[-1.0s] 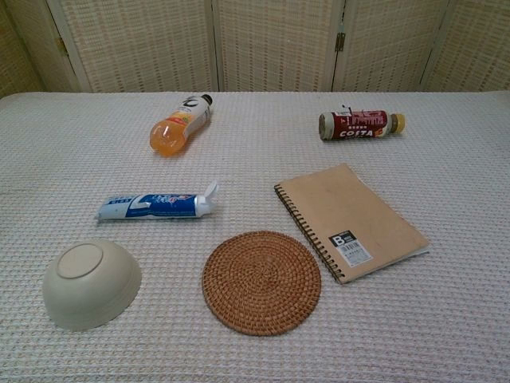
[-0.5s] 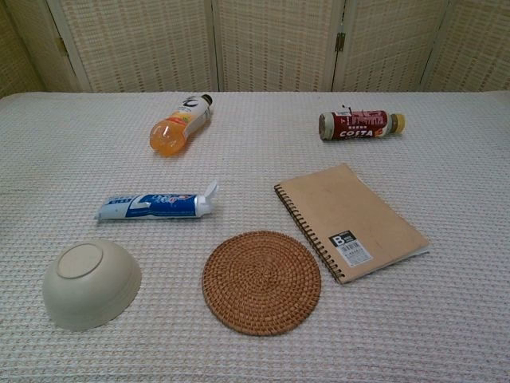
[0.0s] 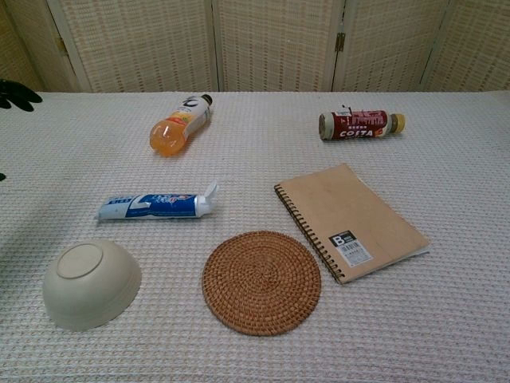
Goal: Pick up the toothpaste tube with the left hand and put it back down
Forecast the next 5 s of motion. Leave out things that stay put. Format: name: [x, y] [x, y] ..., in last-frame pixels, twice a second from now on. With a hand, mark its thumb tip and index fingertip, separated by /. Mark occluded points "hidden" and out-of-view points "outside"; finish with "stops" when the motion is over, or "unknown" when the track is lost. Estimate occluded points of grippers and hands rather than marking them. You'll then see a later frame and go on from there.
blue and white toothpaste tube: [157, 206] [157, 206] [157, 206] [159, 205] [159, 204] [158, 202] [166, 188] [194, 160] [210, 155] [219, 152] [218, 145]
left robot hand: [5, 176]/[41, 101] [100, 218]/[136, 160] [126, 219]/[154, 165] [140, 222]/[165, 177] [142, 213]/[161, 186] [145, 208]/[153, 190] [152, 195]/[158, 177] [175, 170]/[182, 149] [189, 165]/[197, 142] [197, 163]/[204, 139] [194, 159]/[202, 134]
right robot hand: outside outside outside outside outside outside outside [508, 100]/[480, 26] [396, 125]/[347, 72] [337, 147]/[287, 109] [334, 147]/[287, 111]

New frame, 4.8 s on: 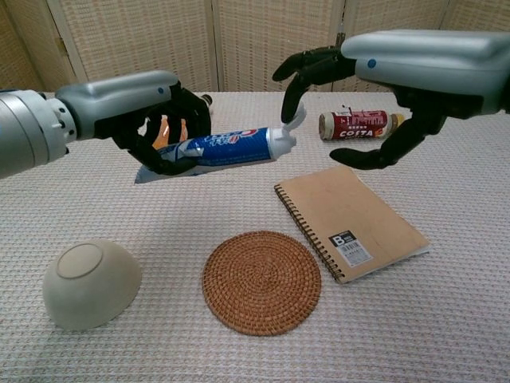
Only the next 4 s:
blue and white toothpaste tube: [219, 151] [218, 139] [225, 130] [239, 122] [241, 109] [234, 95] [207, 135] [170, 174] [150, 193]
left robot hand: [197, 162]/[204, 138] [192, 155]/[199, 129] [198, 149]/[204, 122] [213, 144]/[218, 116] [218, 136]/[222, 105] [216, 128]/[219, 92] [189, 156]/[192, 128] [155, 185]/[161, 164] [128, 193]/[144, 165]
right robot hand: [331, 154]/[285, 122] [339, 138]/[290, 98] [317, 128]/[269, 53] [266, 117]/[229, 5] [226, 88]/[214, 4] [208, 53]/[219, 4] [311, 17]/[323, 1] [395, 39]/[423, 0] [450, 101]/[461, 7]

